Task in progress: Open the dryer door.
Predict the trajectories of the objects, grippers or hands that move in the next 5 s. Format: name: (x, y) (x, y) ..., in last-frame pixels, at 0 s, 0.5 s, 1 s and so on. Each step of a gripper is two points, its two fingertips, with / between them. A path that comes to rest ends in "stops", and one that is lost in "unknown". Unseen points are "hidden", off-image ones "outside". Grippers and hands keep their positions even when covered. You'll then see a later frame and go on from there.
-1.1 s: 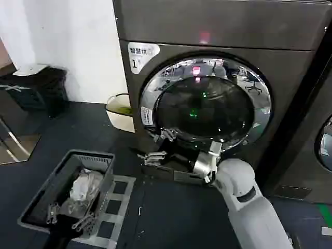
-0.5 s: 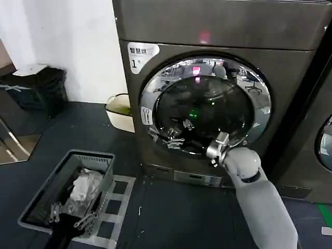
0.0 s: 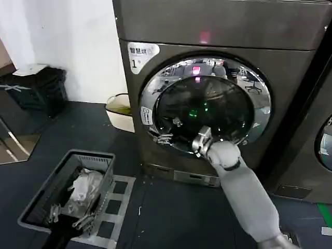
round glass dryer door: (205, 106) (206, 106) (204, 111) (207, 121) (211, 135) (223, 149) (240, 163) (261, 174) (297, 174) (317, 165) (323, 158)
left gripper: (66, 192)/(95, 199) (63, 193)/(93, 200) (66, 179)/(91, 186) (83, 165)/(102, 173) (109, 152)/(123, 161) (143, 152)/(154, 165) (183, 160)/(192, 179) (223, 170)/(230, 194) (262, 179)/(272, 204) (286, 162)/(302, 186) (268, 143)/(287, 162)
right gripper: (147, 131)/(162, 117) (142, 130)/(155, 115) (139, 147)/(150, 126) (148, 172)/(154, 146) (166, 202)/(164, 171) outside outside outside outside outside outside

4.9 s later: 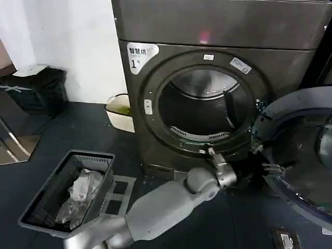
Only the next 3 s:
left gripper: (279, 142)/(298, 162) (228, 146)/(243, 164) (175, 152)/(187, 170) (116, 173)/(122, 196) (72, 189)/(71, 224) (57, 188)/(58, 223) (56, 188)/(56, 224)

